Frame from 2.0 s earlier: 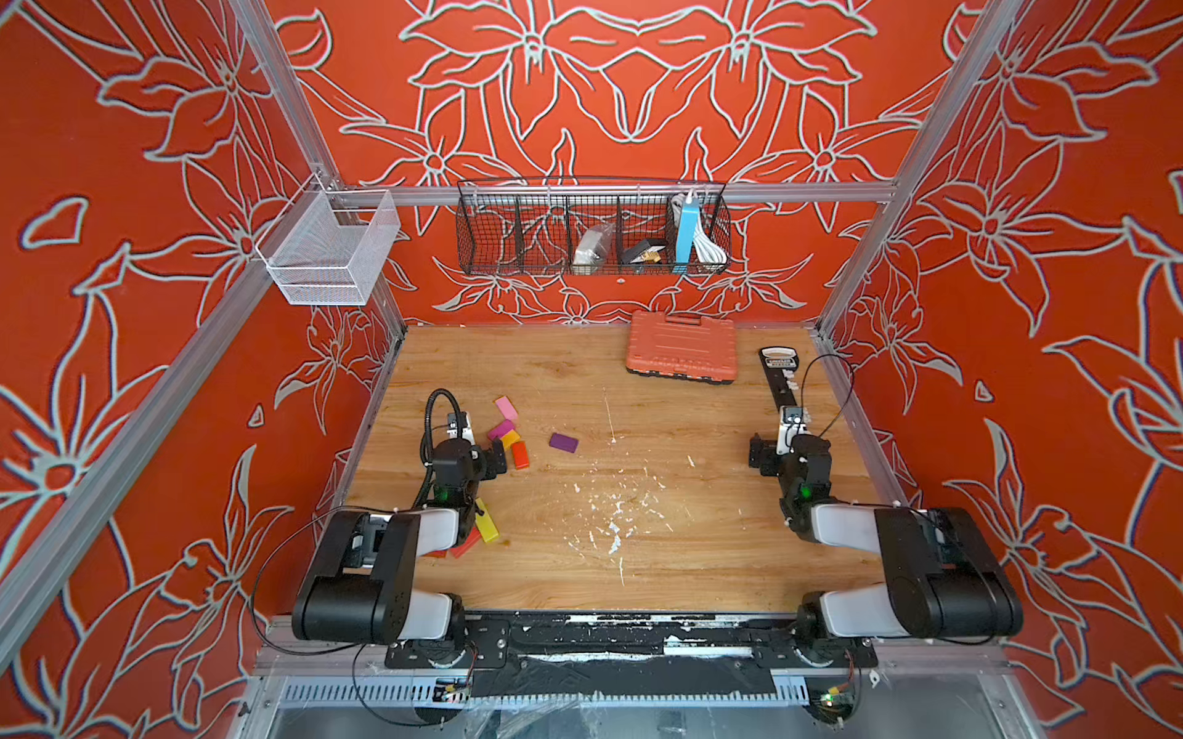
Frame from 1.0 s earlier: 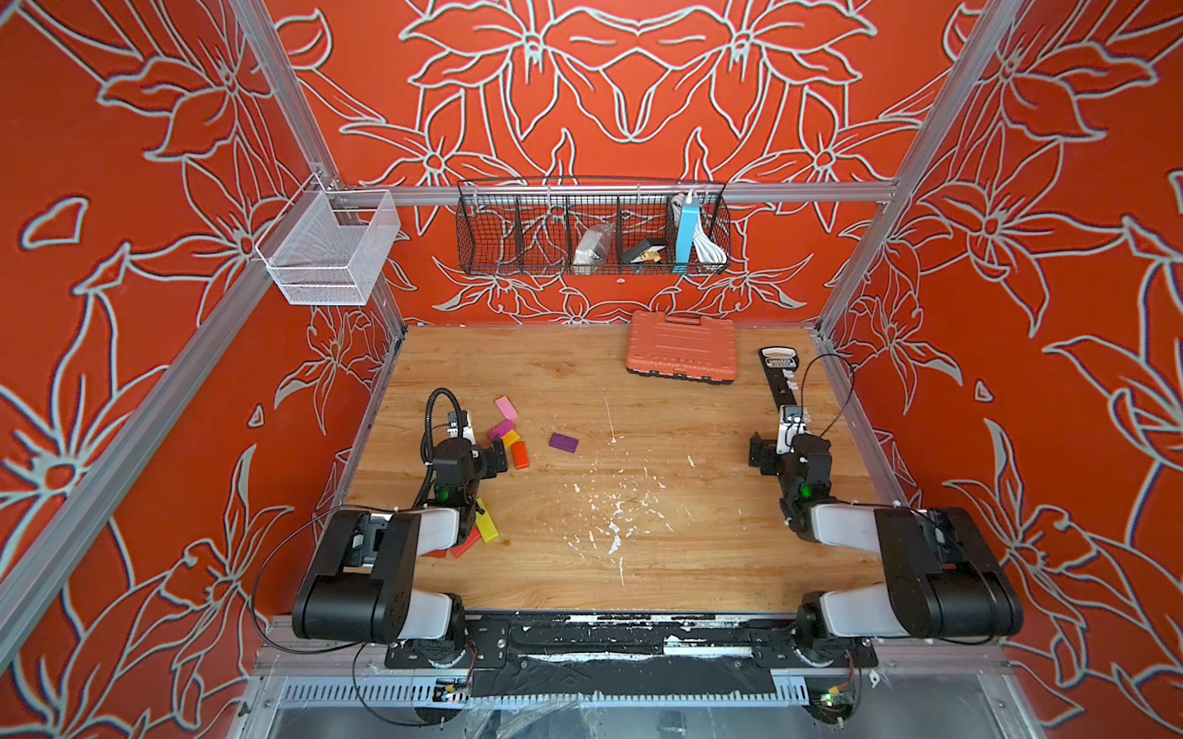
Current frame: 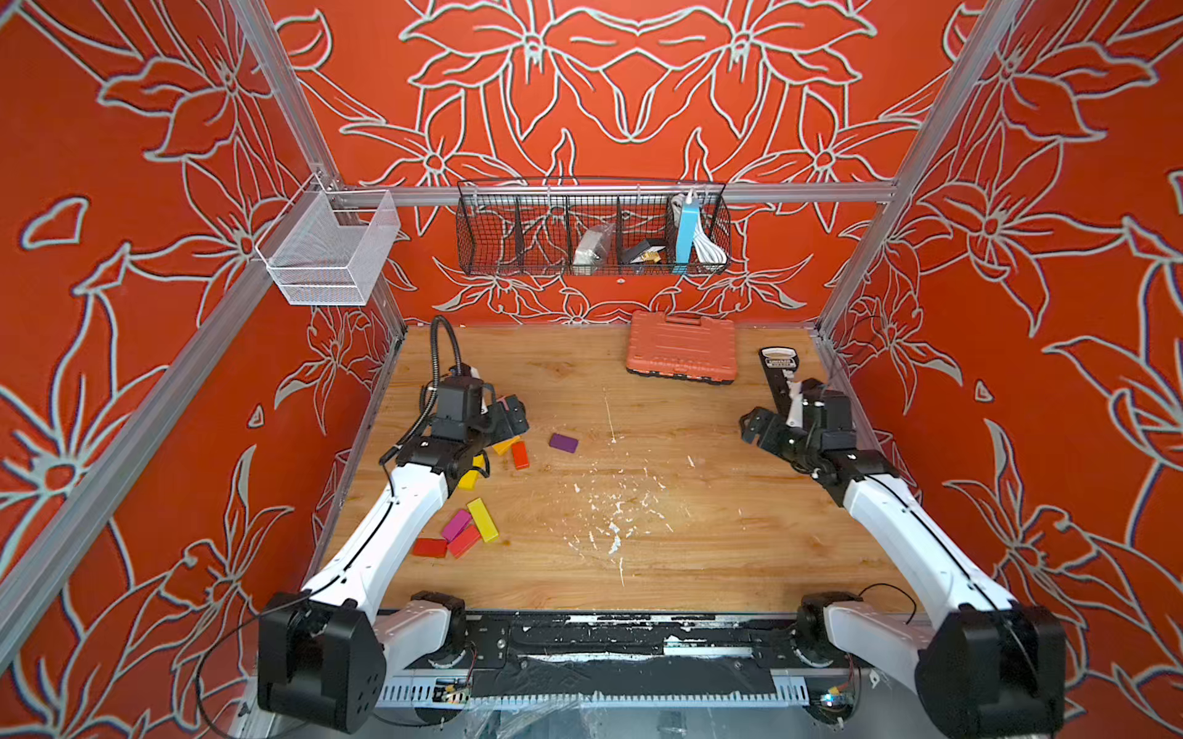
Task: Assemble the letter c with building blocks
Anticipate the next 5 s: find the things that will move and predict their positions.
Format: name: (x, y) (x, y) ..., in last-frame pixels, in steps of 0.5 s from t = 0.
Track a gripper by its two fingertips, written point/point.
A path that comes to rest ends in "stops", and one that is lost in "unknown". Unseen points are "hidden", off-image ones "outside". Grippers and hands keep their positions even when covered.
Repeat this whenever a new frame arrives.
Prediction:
robot's left gripper: (480, 423)/(522, 407) (530, 434)/(573, 431) (543, 432)/(584, 436) (544, 437)/(582, 443) (545, 442)/(580, 448) (551, 441)/(578, 446) (571, 446)/(597, 449) (635, 447)/(663, 445) (652, 452)/(679, 450) (651, 462)/(680, 459) (649, 462)/(686, 458)
robot's right gripper: (742, 419)/(780, 437) (692, 461)/(735, 464) (696, 464)/(740, 467) (695, 460)/(739, 464) (699, 459)/(741, 466) (703, 459)/(746, 467) (707, 456)/(748, 470) (726, 448)/(765, 469) (738, 455)/(779, 475) stops

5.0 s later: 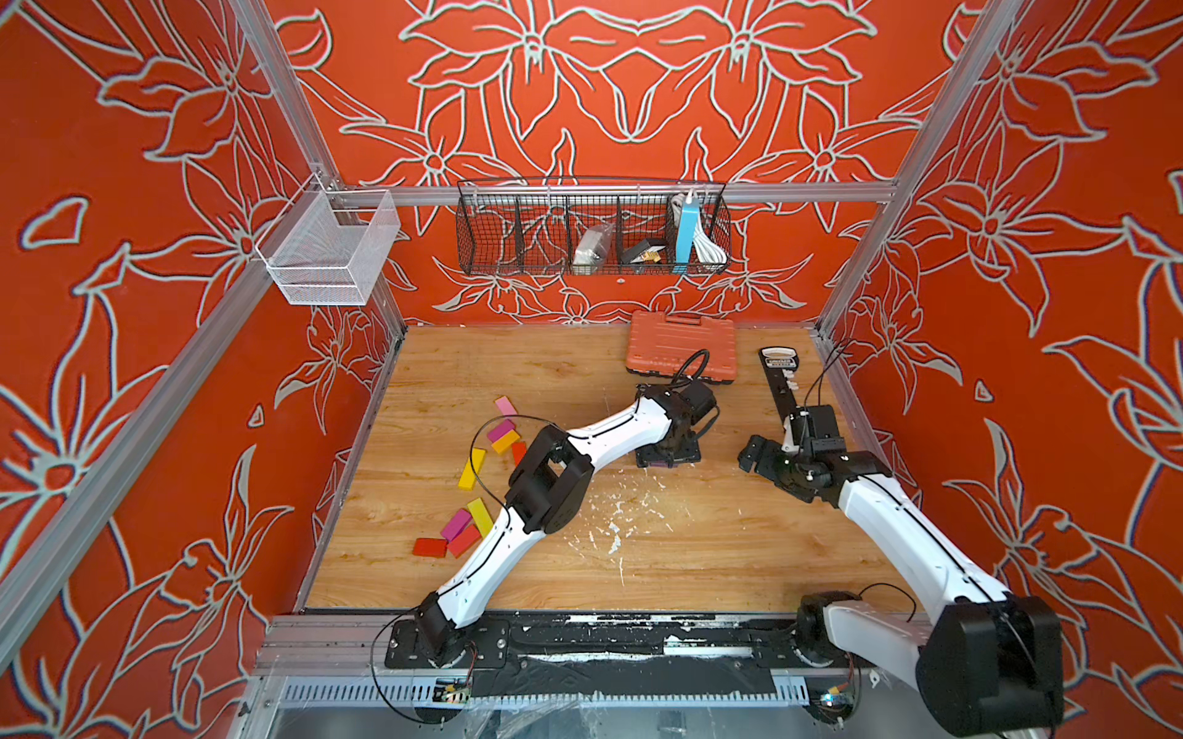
robot's left gripper: (649, 462)/(686, 458) (619, 437)/(665, 434) (511, 463)/(554, 453) (506, 461)/(541, 450) (508, 458)/(538, 448) (514, 459)/(533, 453) (523, 458)/(538, 455) (549, 449)/(572, 450) (516, 457)/(541, 450) (523, 457)/(540, 453) (537, 457)/(548, 455)
robot's right gripper: (741, 456)/(781, 478) (736, 462)/(776, 483) (726, 459)/(760, 476) (713, 466)/(750, 482) (717, 469)/(757, 484) (733, 466)/(776, 483) (733, 463)/(776, 479) (730, 464)/(772, 481) stops

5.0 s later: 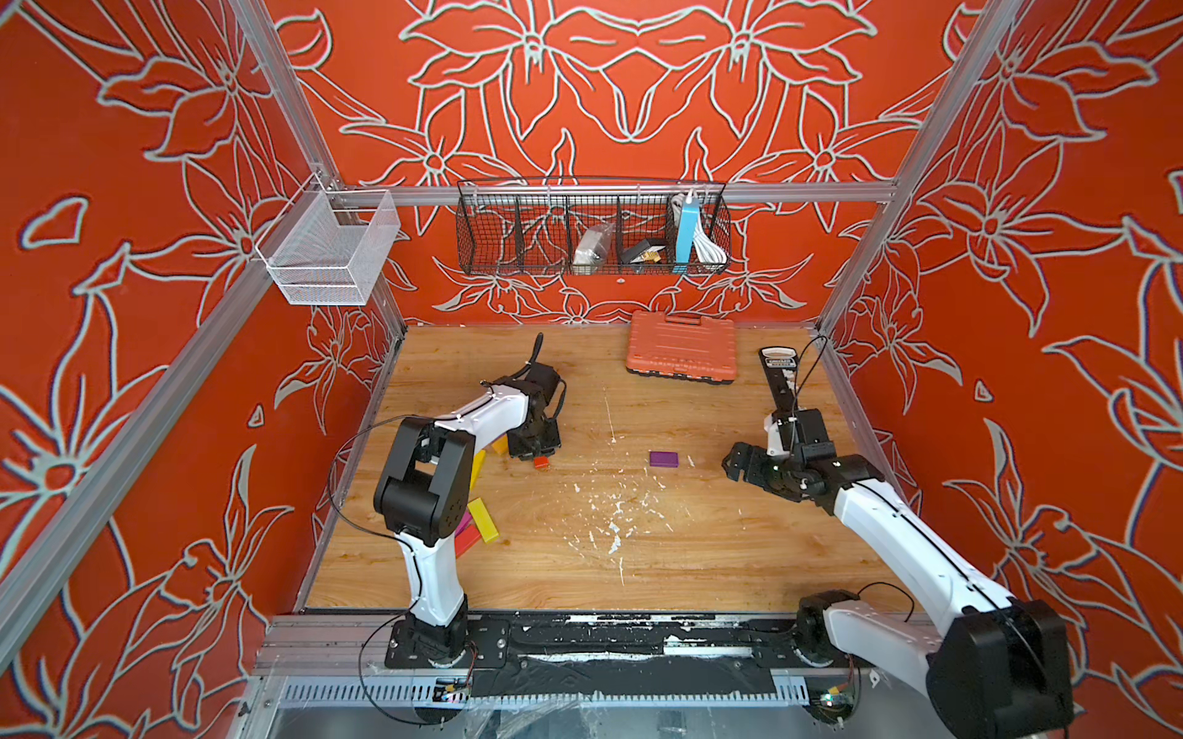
orange block: (540, 454) (602, 450) (611, 455) (618, 460) (619, 462) hidden hidden hidden hidden hidden hidden
robot's left gripper: (537, 457)/(548, 455) (600, 448)/(611, 451) (614, 455)/(623, 462) (614, 456)/(629, 470) (608, 445)/(647, 456) (626, 478)/(665, 461) (631, 479)/(670, 460) (619, 476)/(658, 459) (610, 471)/(648, 455) (596, 459)/(634, 444) (594, 458)/(632, 443)

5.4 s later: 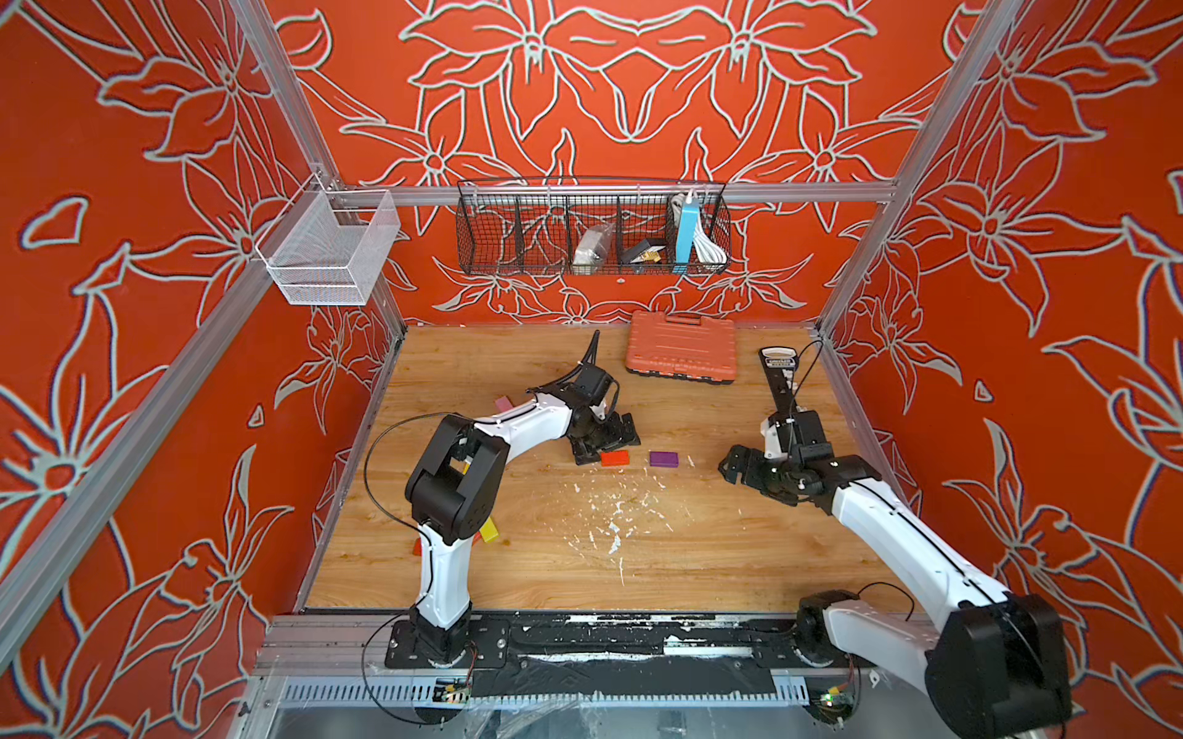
orange block: (616, 456) (620, 456) (625, 456) (625, 456) (625, 456) (627, 457) (632, 457) (636, 458) stops
robot's left gripper: (603, 458)/(640, 443) (613, 456)/(650, 441) (620, 454)/(657, 439) (604, 456)/(642, 441) (607, 453)/(645, 438) (618, 457)/(656, 443) (622, 453)/(660, 439) (626, 456)/(665, 443) stops

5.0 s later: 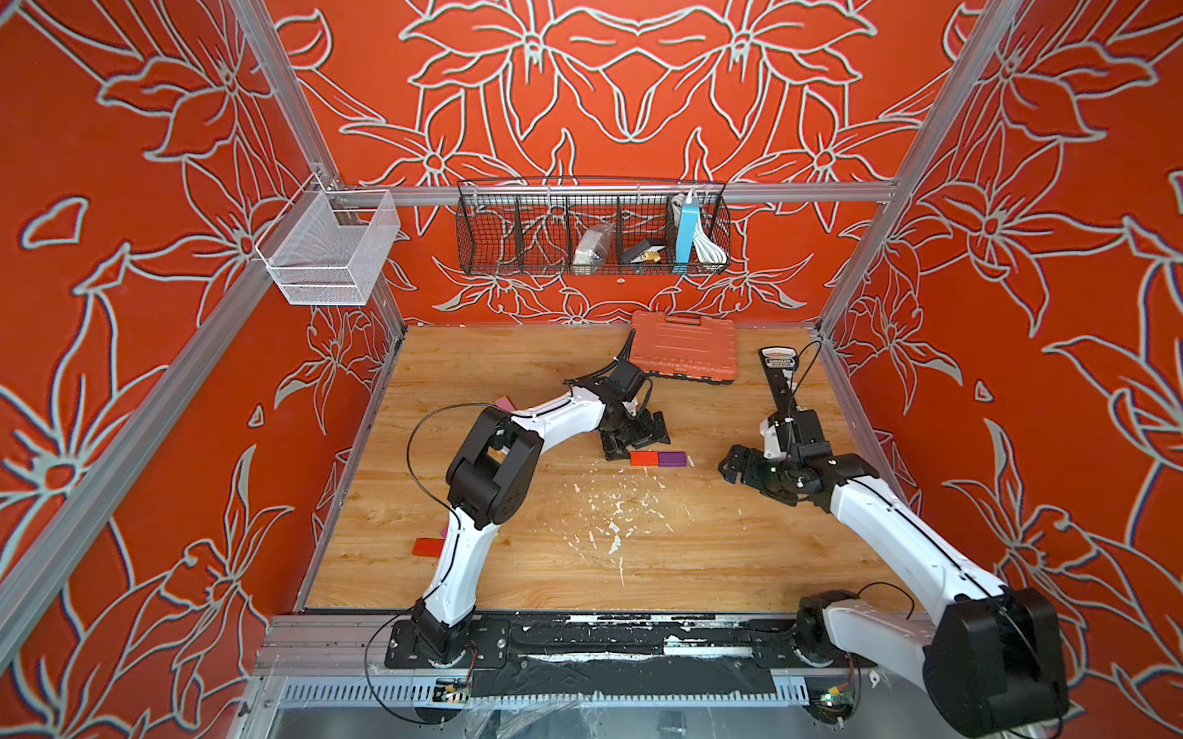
long yellow block: hidden hidden (471, 469) (471, 469) (475, 471) (477, 472) (478, 473) (498, 467) (529, 457) (594, 476) (633, 494)
robot's left gripper: (632, 456)/(670, 442) (564, 442)/(603, 425) (477, 464)/(515, 439) (460, 468)/(497, 444) (468, 473)/(503, 452) (469, 481)/(497, 466) (467, 481)/(492, 472) (474, 480)/(487, 475) (497, 455)/(510, 450) (601, 484)/(614, 484) (632, 511)/(646, 512)

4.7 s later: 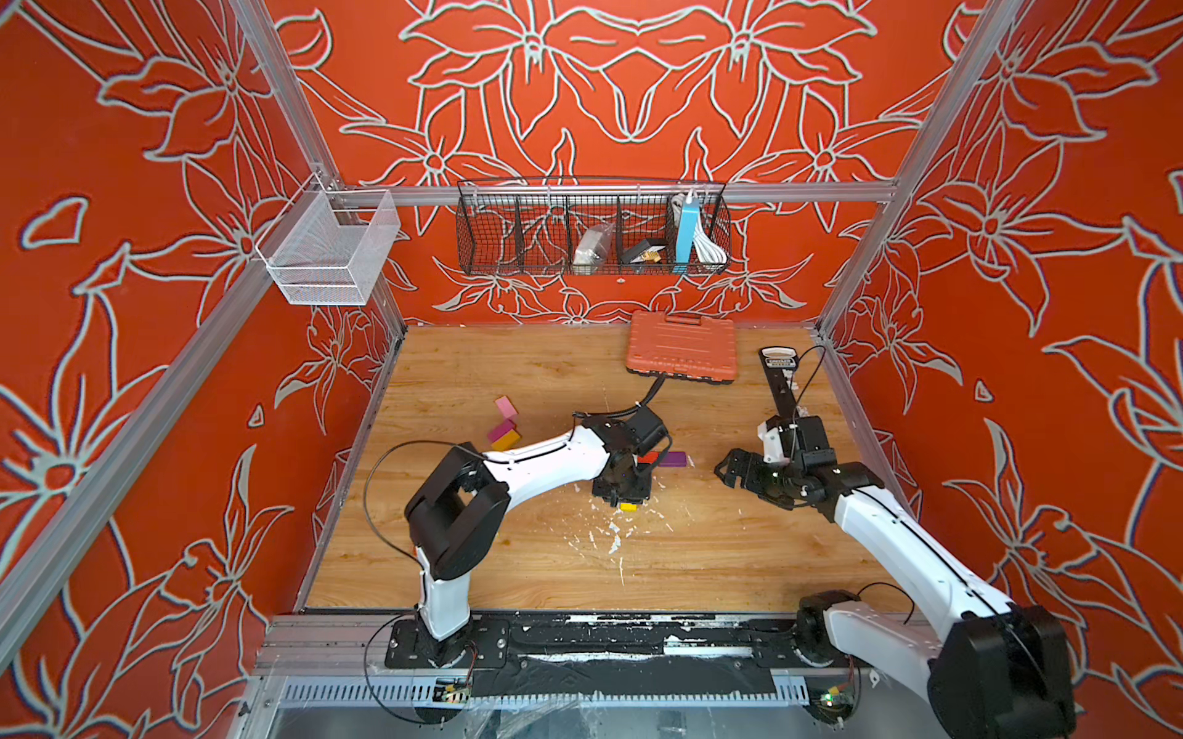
robot's left gripper: (624, 497)/(637, 497) (634, 513)/(647, 514) (628, 507)/(663, 507) (580, 467)/(624, 455) (542, 461)/(581, 442) (532, 464)/(569, 444) stops
robot's right gripper: (716, 470)/(755, 486) (716, 472)/(754, 488) (716, 472)/(752, 488) (686, 488)/(719, 495) (642, 484)/(677, 484) (632, 501)/(662, 498) (638, 504)/(655, 503) (636, 502)/(650, 501) (636, 499)/(649, 499) stops

